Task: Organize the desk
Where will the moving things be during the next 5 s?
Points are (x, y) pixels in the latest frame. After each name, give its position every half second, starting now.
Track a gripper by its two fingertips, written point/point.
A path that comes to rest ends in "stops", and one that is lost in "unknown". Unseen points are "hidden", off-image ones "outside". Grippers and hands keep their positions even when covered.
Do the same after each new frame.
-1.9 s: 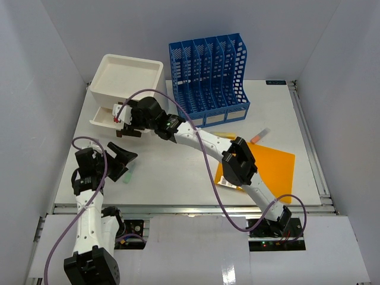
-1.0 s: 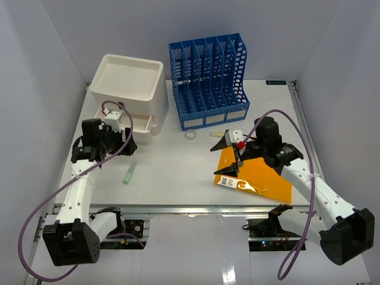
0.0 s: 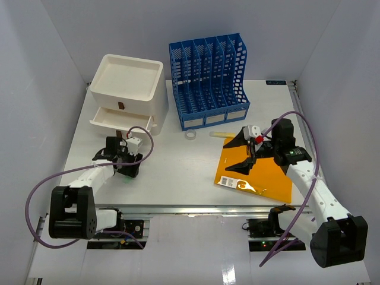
green highlighter: (129, 172) (128, 165) (132, 151) (130, 122) (123, 117) (133, 121) (133, 121) (133, 121) (133, 121) (133, 121) hidden
yellow highlighter: (223, 135) (223, 135) (223, 135) (223, 135) (223, 135) (223, 135) (223, 135) (223, 135) (209, 136) (186, 138) (133, 137)
orange plastic folder: (256, 170) (256, 170) (256, 170) (256, 170) (256, 170) (256, 170) (256, 170) (256, 170) (252, 174) (246, 180) (243, 181)
robot's left gripper: (126, 167)/(137, 172) (130, 166)/(134, 168) (135, 143)/(140, 145) (127, 119)/(131, 116) (120, 118)/(122, 113) (116, 119)/(122, 103) (121, 131)/(134, 125) (133, 149)/(144, 144) (138, 153)/(147, 148) (131, 157)/(141, 149) (111, 161)/(122, 148)
robot's right gripper: (224, 168)/(223, 147) (225, 167)/(224, 146) (226, 166)/(225, 145) (227, 164)/(228, 143) (228, 162)/(229, 143) (232, 145)/(238, 130) (221, 140)/(222, 124) (220, 143)/(222, 127) (220, 139)/(221, 134) (196, 143)/(195, 138) (127, 133)/(127, 127)

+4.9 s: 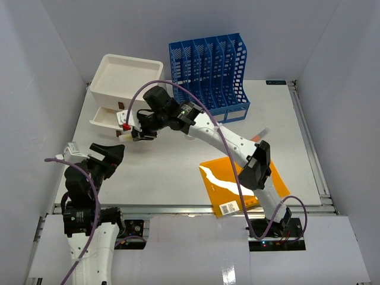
yellow highlighter: (133, 137) hidden (131, 125) stops
orange highlighter: (259, 136) (259, 136) (259, 136) (259, 136) (259, 136) (259, 136) (260, 136) (261, 135) (260, 137) (246, 136) (239, 142)
robot's left gripper: (112, 158)/(122, 145) (112, 163)/(123, 149) (119, 162)/(129, 150) (135, 163)/(144, 154) (137, 162)/(146, 155) (138, 164)/(147, 158) (141, 168)/(149, 161) (145, 172)/(152, 164) (151, 172)/(158, 165) (206, 175)/(218, 177) (229, 148)/(241, 149)
robot's right gripper: (136, 140)/(135, 134) (127, 121)/(128, 116) (125, 131)/(129, 110) (228, 114)/(245, 103) (256, 134)/(274, 139) (252, 130)/(268, 136) (256, 132)/(267, 138) (260, 133)/(265, 135) (257, 137)/(261, 139) (242, 128)/(246, 128) (236, 137)/(239, 136)

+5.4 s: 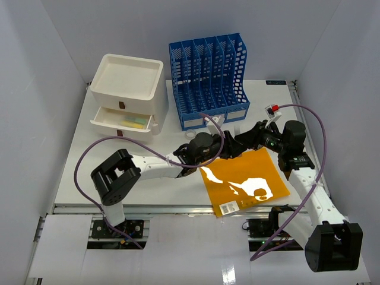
orange highlighter: (238, 141) (224, 145) (162, 124) (128, 116) (127, 119) (129, 121) (129, 121) (130, 120) (131, 118) hidden hidden
white drawer with brown tab: (123, 121) (123, 121) (123, 121) (123, 121) (123, 121) (123, 121) (123, 121) (124, 120) (125, 117) (127, 113) (129, 112)
robot's left gripper: (240, 146)/(246, 147) (236, 151)/(238, 151) (164, 121)/(166, 120) (132, 123)/(133, 120) (129, 120)/(132, 110) (125, 114)/(129, 104) (124, 145)/(124, 144) (122, 140)/(123, 139) (122, 134)/(124, 129) (123, 126)/(127, 118) (125, 124)/(129, 114)
robot's right gripper: (235, 136)/(238, 135) (230, 141)/(241, 133) (236, 147)/(244, 133) (239, 149)/(246, 135) (240, 149)/(247, 136) stops

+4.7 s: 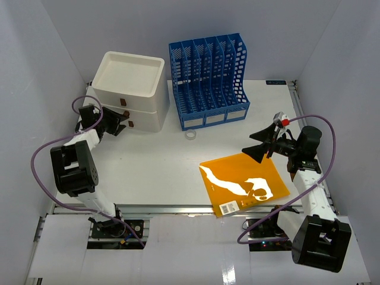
white drawer with brown tab: (132, 123) (132, 123) (132, 123) (132, 123) (133, 123) (133, 122) (133, 122) (133, 123) (132, 130) (131, 135) (131, 135)
robot's left gripper: (125, 125)/(128, 116) (127, 126)/(131, 116) (127, 134)/(134, 127) (123, 128)/(132, 125) (125, 122)/(132, 120) (128, 123)/(134, 121) (131, 123)/(133, 122) (132, 124)/(132, 124) (128, 135)/(128, 135) (125, 142)/(126, 142) (116, 139)/(129, 134)
robot's right gripper: (242, 149)/(249, 136) (243, 148)/(250, 135) (243, 148)/(251, 135) (244, 147)/(251, 136) (245, 147)/(252, 136) (245, 147)/(253, 136) (246, 147)/(253, 136) (246, 147)/(253, 136) (246, 147)/(254, 135) (245, 148)/(252, 135) (211, 152)/(219, 139)

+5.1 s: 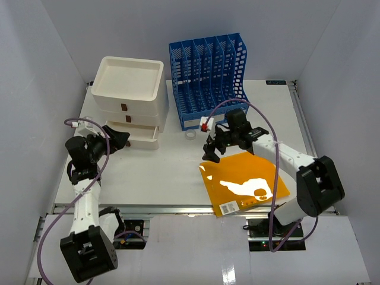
clear tape roll: (191, 135) hidden (191, 135) (191, 135) (191, 135) (191, 136) (192, 137) hidden hidden (128, 134) (128, 134)
robot's left gripper: (115, 138)/(128, 133) (117, 146)/(130, 140) (115, 145)/(129, 140) (115, 145)/(129, 140) (115, 145)/(129, 140) (115, 145)/(129, 140) (113, 145)/(127, 139) (107, 146)/(122, 139) (106, 146)/(122, 139) (109, 146)/(123, 139) (127, 159)/(128, 158)
robot's right gripper: (202, 158)/(207, 142) (199, 157)/(193, 141) (191, 144)/(189, 136) (191, 143)/(189, 137) (189, 140)/(188, 133) (190, 140)/(190, 138) (182, 152)/(182, 151) (146, 132)/(146, 131) (141, 133)/(142, 131) (141, 142)/(143, 131) (194, 145)/(193, 136)

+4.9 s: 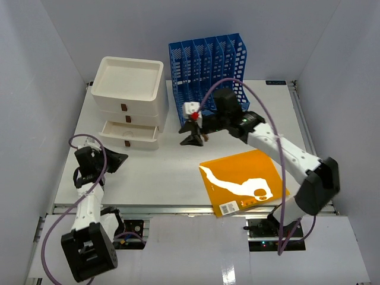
white drawer with brown tab: (131, 135) (131, 135) (132, 131) (133, 128) stops
robot's left gripper: (126, 156)/(127, 155) (125, 159)/(126, 157) (121, 145)/(125, 136) (123, 139)/(128, 127) (124, 138)/(129, 126) (123, 140)/(131, 130) (149, 154)/(156, 149) (156, 164)/(163, 159) (157, 169)/(164, 163) (159, 170)/(166, 164) (169, 180)/(177, 174)
robot's right gripper: (179, 144)/(177, 133) (222, 156)/(222, 149) (228, 152)/(228, 146) (229, 152)/(229, 145) (231, 152)/(232, 145) (241, 183)/(237, 162) (234, 209)/(224, 189) (236, 210)/(228, 190) (240, 213)/(230, 194) (240, 209)/(233, 189) (237, 206)/(232, 192)

